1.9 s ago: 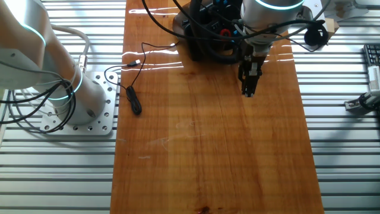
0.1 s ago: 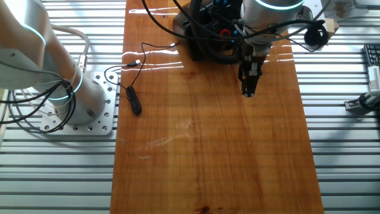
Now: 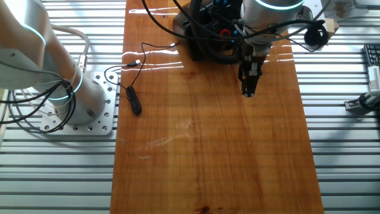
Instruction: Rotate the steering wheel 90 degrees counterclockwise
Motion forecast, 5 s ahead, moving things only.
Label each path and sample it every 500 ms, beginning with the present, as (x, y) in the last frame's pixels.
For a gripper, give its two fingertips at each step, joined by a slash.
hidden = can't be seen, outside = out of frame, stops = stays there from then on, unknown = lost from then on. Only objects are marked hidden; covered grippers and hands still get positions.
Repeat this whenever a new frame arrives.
gripper: (242, 62)/(244, 93) (241, 63)/(244, 93) (241, 72)/(243, 87) (242, 79)/(242, 79) (242, 79)/(242, 79) (242, 79)/(242, 79) (242, 79)/(242, 79) (248, 73)/(248, 73) (258, 41)/(258, 41) (253, 17)/(253, 17) outside

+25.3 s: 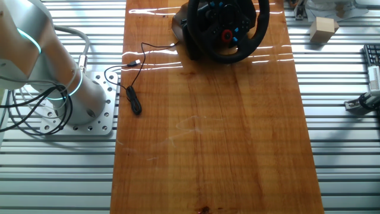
gripper: outside outside outside outside outside outside outside outside outside outside (208, 3)/(208, 3)

